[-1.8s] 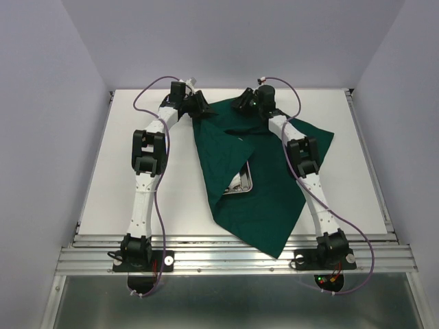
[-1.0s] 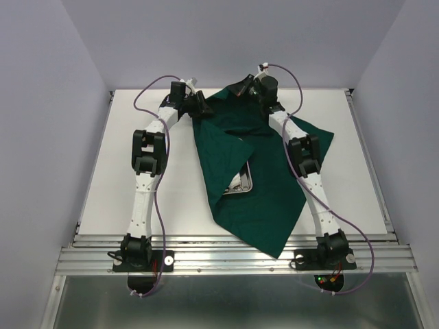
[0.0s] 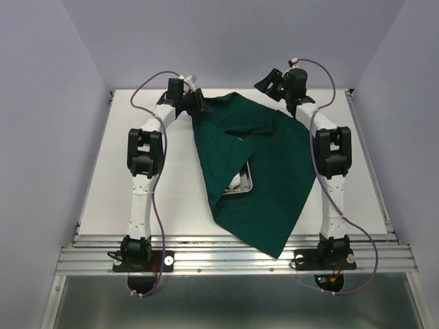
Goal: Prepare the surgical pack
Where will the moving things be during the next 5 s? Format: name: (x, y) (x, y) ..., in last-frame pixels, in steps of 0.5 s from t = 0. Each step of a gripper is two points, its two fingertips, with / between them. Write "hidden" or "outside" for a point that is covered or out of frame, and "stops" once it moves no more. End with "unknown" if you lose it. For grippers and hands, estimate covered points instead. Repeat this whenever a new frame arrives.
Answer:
left gripper: (212, 110)/(210, 112) (212, 109)/(210, 111) (208, 104)/(206, 106) (203, 102)/(201, 104) (201, 104)/(199, 107) (201, 104)/(199, 107) (202, 104)/(199, 107) (201, 106)/(197, 110) (201, 112)/(195, 115) (198, 121)/(192, 123) (193, 114)/(187, 116)
right gripper: (254, 86)/(270, 98) (262, 105)/(274, 111) (262, 106)/(267, 110) (254, 89)/(257, 94) (242, 74)/(245, 79) (243, 82)/(246, 87) (244, 92)/(257, 101) (259, 113)/(267, 121) (271, 138)/(278, 143) (283, 147)/(291, 153) (285, 154)/(294, 159)

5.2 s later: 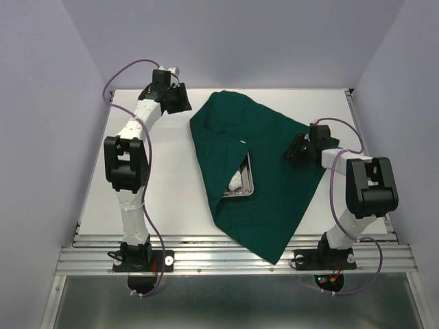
metal tray with surgical supplies: (234, 170) (234, 170) (234, 170) (234, 170) (234, 170) (232, 168) (229, 164) (226, 160) stops
left gripper: (191, 108)/(186, 110) (197, 116)/(193, 116) (203, 123)/(200, 122) (187, 115)/(182, 117) (191, 139)/(188, 142) (194, 154)/(192, 157) (193, 153)/(191, 157) (192, 153)/(190, 156) stops
right gripper: (285, 156)/(294, 161) (282, 155)/(291, 161) (279, 155)/(289, 161) (280, 159)/(290, 165) (268, 173)/(277, 178) (257, 178)/(266, 182) (252, 171)/(259, 174) (246, 164)/(252, 167) (238, 150)/(246, 153) (233, 144)/(241, 148) (229, 147)/(237, 152)

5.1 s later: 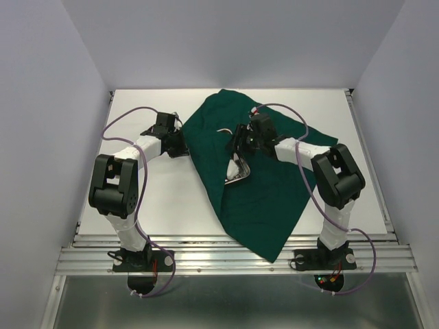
left gripper: (189, 151)/(187, 155) (189, 151)/(187, 155) (189, 151)/(188, 156) (191, 149)/(190, 153) (194, 148)/(193, 153) (198, 151)/(197, 156) (197, 151)/(196, 157) (199, 151)/(197, 156) (201, 147)/(199, 152) (201, 147)/(199, 151) (204, 145)/(202, 151)
right gripper: (228, 148)/(236, 153) (227, 151)/(233, 154) (235, 152)/(238, 156) (238, 156)/(241, 159) (243, 157)/(246, 161) (251, 154)/(256, 159) (260, 166)/(265, 172) (258, 164)/(264, 170) (249, 143)/(255, 147) (248, 145)/(254, 148) (246, 149)/(252, 153)

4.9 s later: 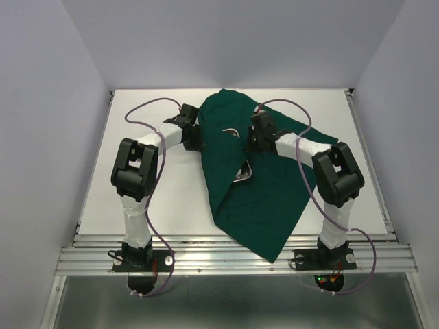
dark green surgical drape: (258, 167) (259, 167) (257, 167) (256, 167) (255, 167) (255, 167) (255, 167) (255, 167) (255, 166) (255, 163) (255, 158)
left gripper: (204, 145)/(201, 151) (207, 145)/(204, 151) (204, 147)/(200, 152) (202, 146)/(198, 151) (202, 144)/(198, 149) (201, 144)/(197, 149) (205, 135)/(200, 140) (205, 129)/(200, 133) (204, 128)/(199, 132) (201, 133)/(196, 137) (196, 143)/(191, 148)
right gripper: (246, 149)/(252, 152) (246, 151)/(251, 154) (243, 149)/(248, 152) (239, 146)/(245, 149) (245, 140)/(251, 143) (263, 165)/(270, 171) (249, 216)/(255, 222) (244, 245)/(250, 252) (252, 254)/(258, 260) (257, 247)/(262, 252) (250, 229)/(254, 233)

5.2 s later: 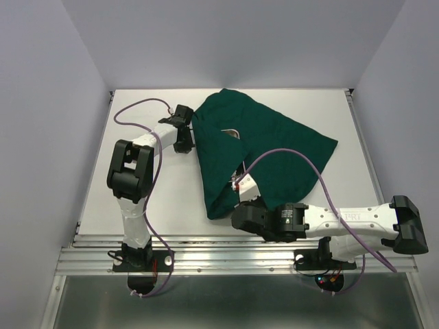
dark green surgical drape: (255, 156) (257, 151) (258, 144) (259, 141) (257, 136) (256, 134) stops
metal tray with surgical supplies: (226, 156) (226, 156) (226, 156) (226, 152) (224, 147) (224, 145) (224, 145) (224, 145) (224, 144) stops
left gripper: (193, 147)/(189, 153) (204, 149)/(201, 154) (204, 149)/(202, 153) (206, 148)/(204, 153) (206, 149)/(204, 154) (204, 149)/(200, 154) (202, 143)/(198, 147) (209, 149)/(204, 153) (212, 149)/(206, 153) (208, 144)/(203, 148) (202, 143)/(198, 149)
right gripper: (246, 221)/(249, 225) (237, 193)/(241, 197) (235, 146)/(238, 149) (232, 122)/(235, 125) (235, 119)/(238, 123) (227, 121)/(235, 126) (246, 124)/(253, 127) (265, 129)/(271, 132) (241, 146)/(248, 149) (222, 153)/(229, 155) (243, 136)/(249, 140)

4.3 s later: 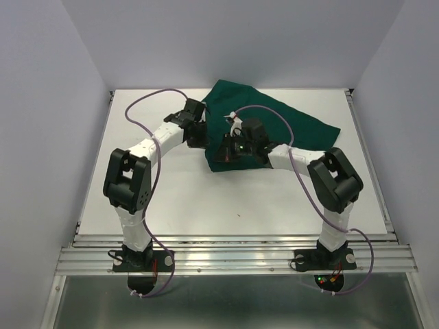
dark green surgical drape: (257, 132) (256, 132) (256, 132) (257, 132) (257, 145) (257, 161) (256, 171) stops
metal tray with surgical supplies: (225, 142) (225, 142) (225, 142) (227, 142) (227, 154) (226, 169) (226, 178) stops
left gripper: (210, 144)/(205, 148) (204, 143)/(200, 149) (199, 143)/(195, 150) (210, 139)/(205, 144) (211, 149)/(206, 154) (209, 164)/(204, 169) (210, 164)/(204, 169) (215, 144)/(210, 147) (220, 123)/(215, 126) (223, 118)/(219, 120) (225, 119)/(222, 121)
right gripper: (214, 159)/(221, 162) (235, 143)/(241, 146) (255, 127)/(261, 130) (255, 131)/(261, 133) (252, 147)/(258, 149) (250, 165)/(256, 167) (248, 166)/(255, 169) (246, 141)/(253, 144) (243, 116)/(252, 120) (243, 112)/(254, 115) (243, 113)/(257, 116)

